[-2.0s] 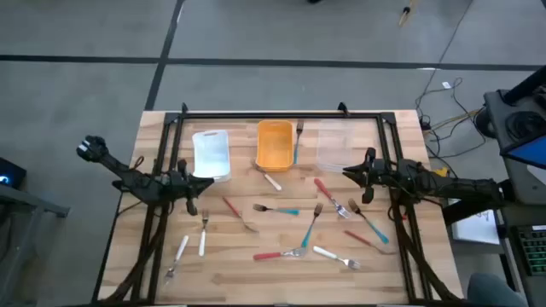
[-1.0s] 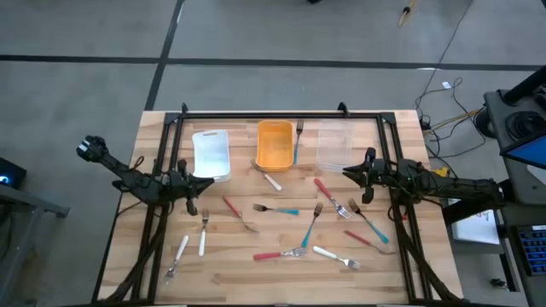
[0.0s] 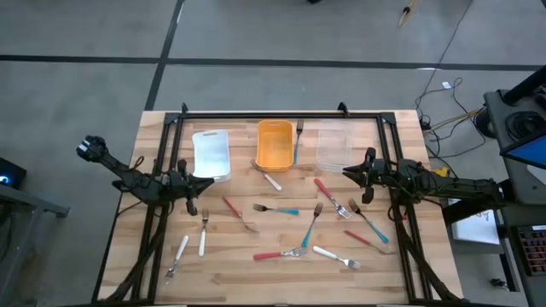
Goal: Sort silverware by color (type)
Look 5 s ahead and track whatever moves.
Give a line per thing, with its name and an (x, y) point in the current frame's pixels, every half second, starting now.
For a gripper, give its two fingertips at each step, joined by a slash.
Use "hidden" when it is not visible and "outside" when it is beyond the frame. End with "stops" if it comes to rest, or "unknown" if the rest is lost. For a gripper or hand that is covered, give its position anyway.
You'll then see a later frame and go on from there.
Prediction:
robot's left gripper: (214, 180)/(214, 180) (214, 180)/(214, 180) (214, 180)/(214, 180) (205, 169)/(205, 169) (200, 157)/(200, 157) (198, 155)/(198, 155) (182, 150)/(182, 150) (180, 149)/(180, 149) (187, 151)/(187, 151) (193, 153)/(193, 153) (197, 156)/(197, 156)
robot's right gripper: (341, 175)/(341, 173) (341, 175)/(341, 173) (341, 175)/(341, 173) (340, 170)/(340, 168) (338, 171)/(339, 170) (346, 181)/(348, 180) (350, 205)/(351, 204) (366, 212)/(367, 210) (365, 211)/(366, 210) stops

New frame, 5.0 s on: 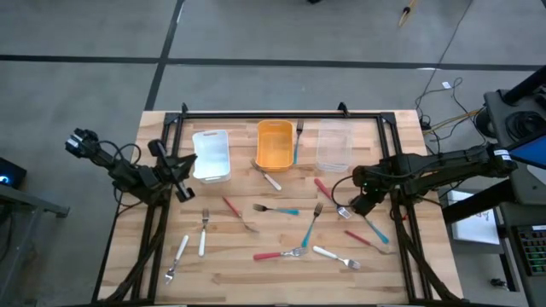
robot's right gripper: (362, 209)/(363, 207) (351, 202)/(352, 201) (344, 213)/(346, 212) (344, 217)/(346, 216) (346, 222)/(347, 221) (343, 222)/(345, 220) (338, 217)/(340, 215) (332, 212)/(334, 211) (328, 209)/(330, 208) (318, 201)/(320, 200) (308, 194)/(309, 192)

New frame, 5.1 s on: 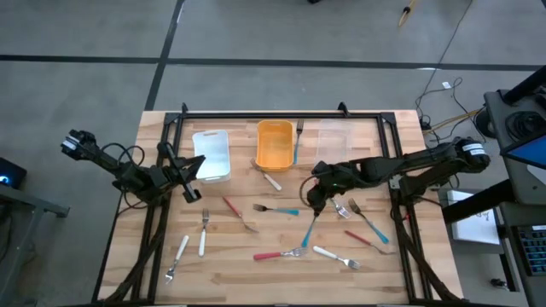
teal-handled fork: (369, 221) (369, 221) (369, 221) (369, 221) (368, 221) (368, 223) (365, 221) (363, 219) (349, 210) (330, 183) (329, 157)
robot's right gripper: (307, 195)/(309, 193) (324, 200)/(325, 198) (354, 212)/(356, 210) (362, 216)/(368, 211) (361, 220)/(367, 213) (361, 219)/(361, 218) (364, 215)/(364, 214) (364, 215)/(365, 215) (343, 204)/(343, 203) (319, 173)/(319, 173) (328, 142)/(328, 142)

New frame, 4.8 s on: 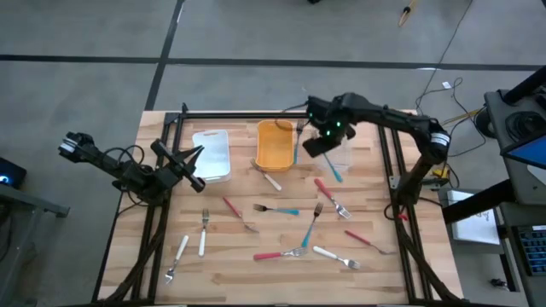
teal-handled fork: (328, 160) (332, 153) (336, 147) (334, 146) (332, 145) stops
robot's left gripper: (203, 147)/(203, 147) (203, 147)/(203, 147) (203, 147)/(203, 147) (203, 147)/(203, 147) (203, 147)/(203, 147) (203, 147)/(203, 147) (203, 146)/(203, 146) (206, 147)/(206, 147) (216, 157)/(216, 157) (223, 171)/(223, 171) (203, 220)/(203, 220)
robot's right gripper: (322, 152)/(323, 152) (331, 140)/(331, 140) (333, 141)/(333, 141) (331, 141)/(331, 141) (328, 140)/(329, 140) (326, 141)/(330, 139) (324, 131)/(329, 128) (306, 141)/(308, 136) (317, 155)/(318, 152) (319, 153)/(319, 151) (319, 150)/(319, 147)

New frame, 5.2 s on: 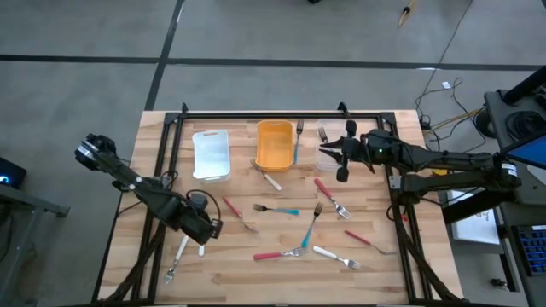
white-handled fork: (203, 233) (203, 233) (203, 233) (202, 234) (202, 234) (207, 221) (216, 198) (214, 167) (209, 156) stops
robot's left gripper: (205, 228)/(205, 228) (201, 228)/(207, 230) (199, 228)/(208, 230) (201, 229)/(208, 231) (205, 231)/(206, 231) (208, 230)/(208, 230) (219, 202)/(220, 202) (215, 160)/(216, 160) (211, 152)/(212, 152) stops

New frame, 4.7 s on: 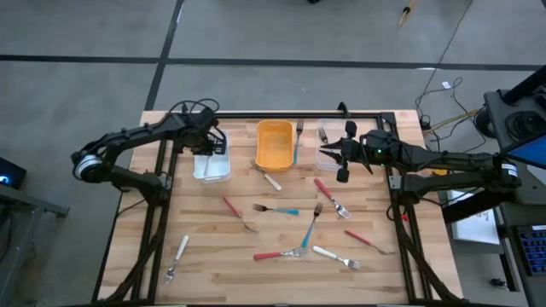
robot's left gripper: (210, 154)/(211, 154) (210, 154)/(210, 154) (210, 158)/(211, 158) (210, 159)/(211, 160) (210, 160)/(212, 160) (215, 154)/(217, 155) (235, 166)/(237, 169) (241, 178)/(242, 181) (242, 176)/(243, 179) (246, 175)/(248, 178) (242, 203)/(242, 206)
robot's right gripper: (319, 150)/(320, 148) (319, 150)/(320, 148) (320, 151)/(320, 148) (320, 150)/(320, 147) (320, 150)/(320, 147) (320, 149)/(320, 146) (314, 154)/(315, 153) (311, 169)/(311, 167) (335, 196)/(336, 194) (342, 216)/(343, 214) (335, 216)/(336, 214)

